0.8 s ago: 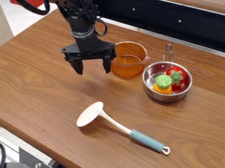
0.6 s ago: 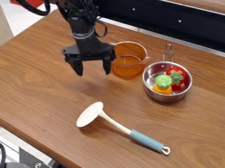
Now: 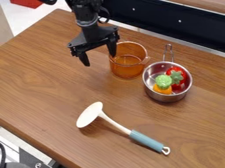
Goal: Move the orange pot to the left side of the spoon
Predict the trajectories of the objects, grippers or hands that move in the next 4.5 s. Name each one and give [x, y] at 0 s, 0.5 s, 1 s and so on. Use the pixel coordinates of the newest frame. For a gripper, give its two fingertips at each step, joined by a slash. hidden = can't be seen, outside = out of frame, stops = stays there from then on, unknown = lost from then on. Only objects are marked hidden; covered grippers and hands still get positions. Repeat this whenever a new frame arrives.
transparent orange pot: [128, 59] [128, 59] [129, 58] [123, 55] [96, 48] [54, 59] [40, 81] [45, 82] stops
black robot gripper: [88, 66]/[113, 57] [100, 66]/[121, 57] [108, 68]/[119, 64] [106, 67]/[111, 64] [79, 59]/[84, 57] [37, 72]/[42, 70] [19, 94]/[25, 91] [27, 92]/[35, 87] [27, 81]/[44, 72] [28, 70]/[52, 58]

